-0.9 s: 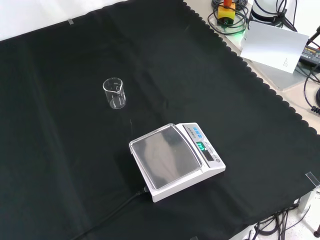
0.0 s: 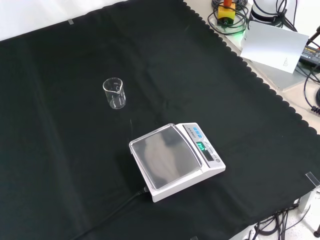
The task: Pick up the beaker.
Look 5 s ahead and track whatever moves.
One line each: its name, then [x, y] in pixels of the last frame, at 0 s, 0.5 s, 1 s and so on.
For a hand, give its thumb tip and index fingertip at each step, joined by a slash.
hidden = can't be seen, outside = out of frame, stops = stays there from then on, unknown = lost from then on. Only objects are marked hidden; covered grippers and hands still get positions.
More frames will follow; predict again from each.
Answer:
five-fingered robot hand: outside outside outside [147, 62]/[96, 47] [146, 76]/[98, 65] [142, 84]/[96, 75] [133, 88]/[90, 79] [128, 94]/[86, 86] [126, 97]/[86, 91] [125, 94]/[99, 92] [127, 99]/[100, 93]

